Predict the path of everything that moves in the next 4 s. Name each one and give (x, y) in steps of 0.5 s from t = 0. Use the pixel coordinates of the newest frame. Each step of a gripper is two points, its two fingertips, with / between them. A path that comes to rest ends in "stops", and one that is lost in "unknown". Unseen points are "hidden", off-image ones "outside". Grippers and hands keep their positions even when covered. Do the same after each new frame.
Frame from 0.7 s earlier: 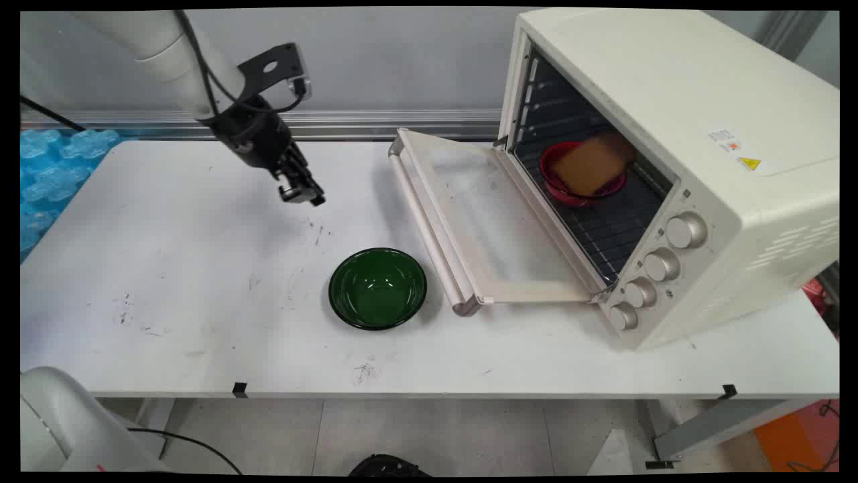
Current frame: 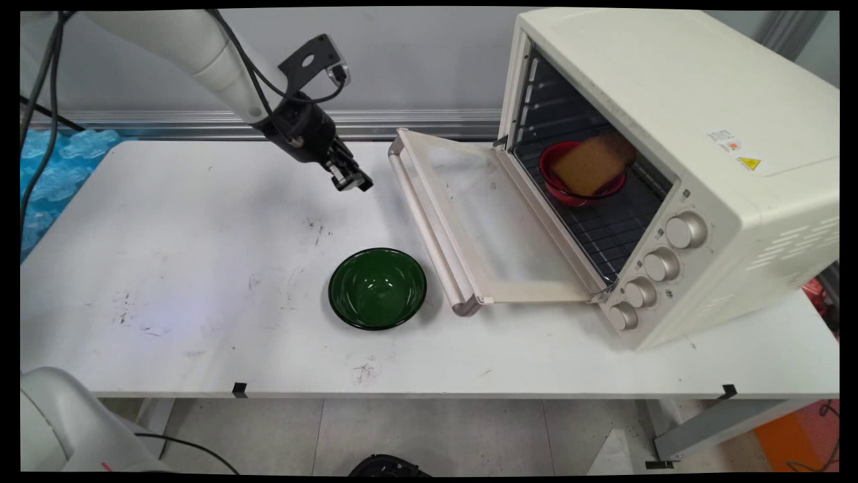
oven door with glass window: (487, 221) (487, 221) (487, 221) (487, 221) (491, 216) (496, 210) (502, 202) (520, 188) (538, 174)
black robot gripper: (363, 189)/(371, 182) (376, 202)/(384, 195) (390, 216)/(397, 208) (402, 221)/(408, 213) (412, 217)/(417, 209) (421, 207)/(426, 199) (432, 196)/(436, 188) (455, 174)/(459, 166) (479, 153)/(483, 145)

